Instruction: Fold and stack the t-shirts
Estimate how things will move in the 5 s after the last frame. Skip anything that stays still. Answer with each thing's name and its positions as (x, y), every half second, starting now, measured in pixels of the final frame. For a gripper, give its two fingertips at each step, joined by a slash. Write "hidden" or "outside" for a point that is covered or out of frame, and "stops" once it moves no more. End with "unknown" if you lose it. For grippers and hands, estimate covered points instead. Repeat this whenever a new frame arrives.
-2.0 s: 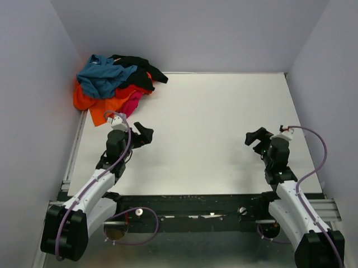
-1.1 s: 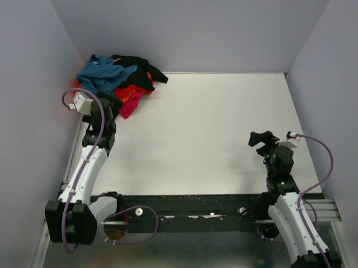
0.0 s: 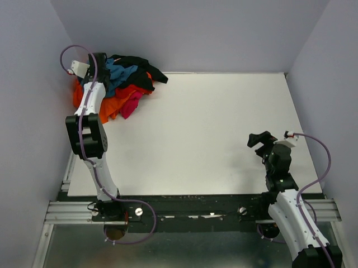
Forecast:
blue t-shirt: (104, 76) (115, 72) (200, 63) (204, 117) (205, 136) (205, 136) (206, 136) (205, 135) (202, 133) (200, 132) (199, 132)
robot's left gripper: (103, 76)/(103, 76) (129, 50)/(129, 50) (169, 12)/(169, 12) (149, 116)/(163, 107) (169, 123)/(184, 122) (206, 129)/(217, 138) (233, 137)/(239, 146) (235, 144)/(235, 144) (206, 97)/(206, 97) (181, 101)/(181, 101) (170, 93)/(170, 93)
robot's right gripper: (252, 135)/(265, 143) (252, 135)/(265, 143) (253, 134)/(266, 142) (250, 135)/(263, 143) (246, 136)/(257, 143) (254, 136)/(263, 144) (265, 137)/(273, 146) (264, 138)/(272, 147) (247, 138)/(256, 144) (237, 138)/(246, 144) (241, 147)/(250, 154)

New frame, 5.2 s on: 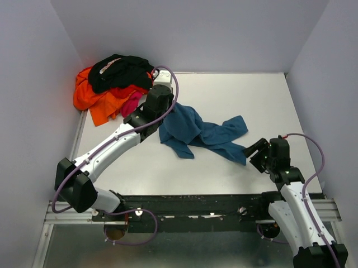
blue t-shirt: (198, 132) (196, 130) (192, 126) (192, 128) (191, 129) (189, 130) (192, 123) (195, 103) (192, 85) (204, 100) (207, 79)
robot's left gripper: (168, 98)/(168, 98) (165, 99)/(165, 99) (157, 65)/(157, 65) (151, 86)/(151, 86) (141, 87)/(141, 87) (141, 87)/(141, 87) (142, 83)/(142, 83) (123, 32)/(123, 32) (92, 39)/(92, 39) (127, 13)/(127, 13) outside
robot's right gripper: (242, 151)/(250, 160) (242, 164)/(242, 164) (249, 153)/(249, 153) (244, 157)/(254, 167) (240, 129)/(251, 138) (236, 118)/(241, 126) (238, 114)/(238, 114) (261, 57)/(261, 57) (307, 63)/(307, 63) (294, 50)/(294, 50) (291, 19)/(291, 19)

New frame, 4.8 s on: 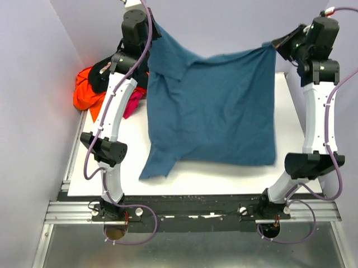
blue t-shirt: (208, 105) (205, 39) (206, 66) (207, 99) (209, 125) (210, 124) stops
robot's left gripper: (149, 19)/(149, 19) outside (156, 109)/(156, 109) (150, 139)/(150, 139) (154, 128)/(154, 128) (156, 123)/(156, 123) (157, 118)/(157, 118) stops
robot's right gripper: (274, 41)/(274, 41) (290, 37)/(290, 37) (268, 127)/(268, 127) (264, 156)/(264, 156) (268, 147)/(268, 147) (267, 143)/(267, 143) (265, 136)/(269, 142) (267, 139)/(274, 150) (262, 150)/(269, 162) (275, 137)/(281, 148) (278, 133)/(283, 145)

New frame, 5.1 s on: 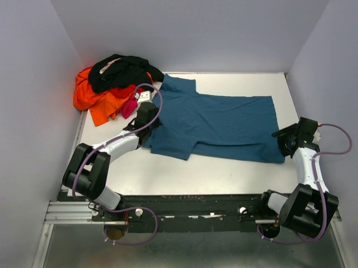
blue t-shirt: (211, 123) (211, 123) (211, 123) (211, 123) (211, 123) (211, 123) (211, 123) (211, 122) (210, 118) (208, 116) (206, 120)
robot's left gripper: (156, 117)/(156, 117) (156, 117)/(156, 117) (156, 117)/(156, 117) (156, 117)/(156, 117) (156, 117)/(156, 117) (156, 117)/(156, 117) (156, 117)/(156, 117) (156, 116)/(156, 116) (149, 103)/(149, 103) (145, 108)/(145, 108) (142, 125)/(142, 125)
robot's right gripper: (274, 136)/(279, 147) (264, 148)/(269, 159) (279, 134)/(283, 145) (268, 141)/(273, 151) (262, 142)/(270, 150) (265, 151)/(273, 157) (268, 154)/(270, 156) (274, 150)/(274, 150) (279, 140)/(279, 140) (280, 149)/(280, 149) (274, 156)/(274, 156)

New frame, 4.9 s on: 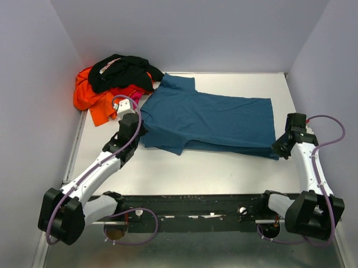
robot's left gripper: (141, 122)/(141, 122) (143, 118)/(143, 118) (147, 113)/(147, 113) (150, 112)/(150, 112) (149, 112)/(149, 112) (149, 112)/(149, 112) (148, 112)/(148, 112) (144, 110)/(144, 110) (139, 121)/(139, 121) (138, 129)/(138, 129) (141, 121)/(141, 121)
robot's right gripper: (275, 153)/(275, 153) (274, 150)/(282, 156) (278, 133)/(286, 140) (271, 133)/(278, 140) (272, 131)/(275, 137) (273, 133)/(275, 139) (276, 138)/(277, 138) (280, 141)/(280, 141) (283, 153)/(283, 153) (284, 160)/(284, 160) (280, 153)/(280, 153)

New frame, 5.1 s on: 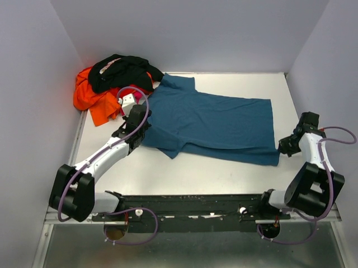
robot's left gripper: (141, 120)/(141, 120) (144, 112)/(144, 112) (145, 111)/(145, 111) (140, 111)/(149, 107) (135, 114)/(146, 109) (134, 129)/(143, 126) (135, 135)/(138, 134) (136, 135)/(137, 134) (136, 134)/(137, 134) (131, 129)/(134, 128) (142, 132)/(142, 132)
robot's right gripper: (280, 151)/(280, 151) (279, 144)/(279, 144) (278, 139)/(278, 139) (275, 131)/(279, 140) (236, 120)/(243, 125) (190, 141)/(197, 144) (176, 144)/(182, 147) (173, 147)/(173, 147) (180, 115)/(181, 116) (176, 120)/(187, 126) (162, 134)/(165, 135)

